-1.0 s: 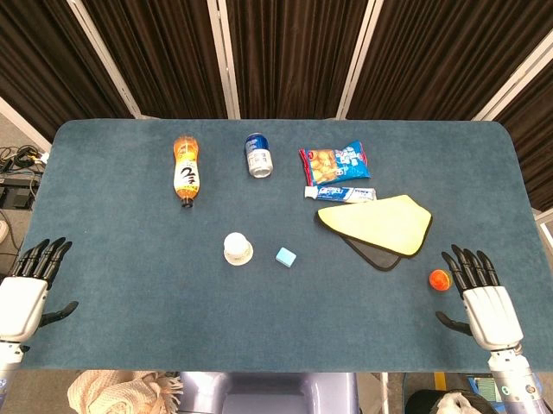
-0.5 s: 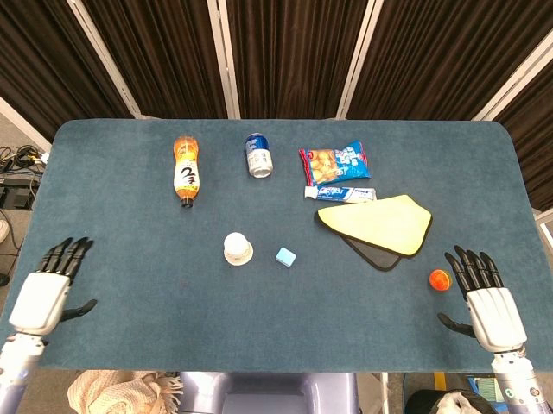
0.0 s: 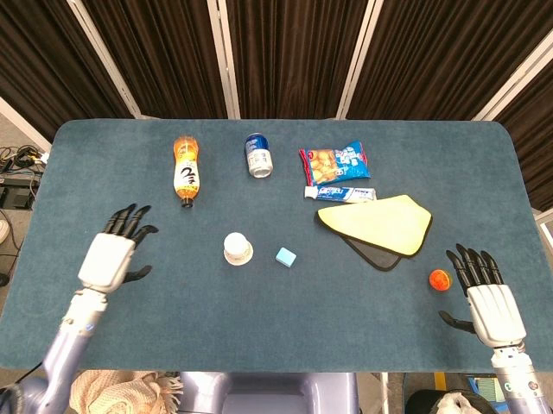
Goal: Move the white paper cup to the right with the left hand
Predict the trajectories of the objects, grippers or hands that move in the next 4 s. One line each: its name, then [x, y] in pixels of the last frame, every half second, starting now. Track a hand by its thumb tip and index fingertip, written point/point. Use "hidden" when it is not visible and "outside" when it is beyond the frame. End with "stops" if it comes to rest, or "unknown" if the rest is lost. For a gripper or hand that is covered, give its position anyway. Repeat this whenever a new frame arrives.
white paper cup: [238, 248] [238, 248] [239, 248] [245, 248] [256, 247] [273, 249] [288, 254] stops
left robot hand: [150, 267]/[157, 230] [199, 264]/[212, 226] [222, 259]/[238, 226] [235, 258]/[250, 226] [247, 257]/[260, 226] [264, 258]/[278, 229] [279, 264]/[295, 236] [276, 265]/[302, 226] [261, 270]/[290, 222]
right robot hand: [439, 312]/[447, 251] [444, 310]/[453, 248] [451, 311]/[462, 249] [456, 311]/[469, 248] [460, 309]/[475, 246] [464, 307]/[481, 244] [471, 306]/[491, 242] [477, 307]/[498, 243] [480, 306]/[502, 243]

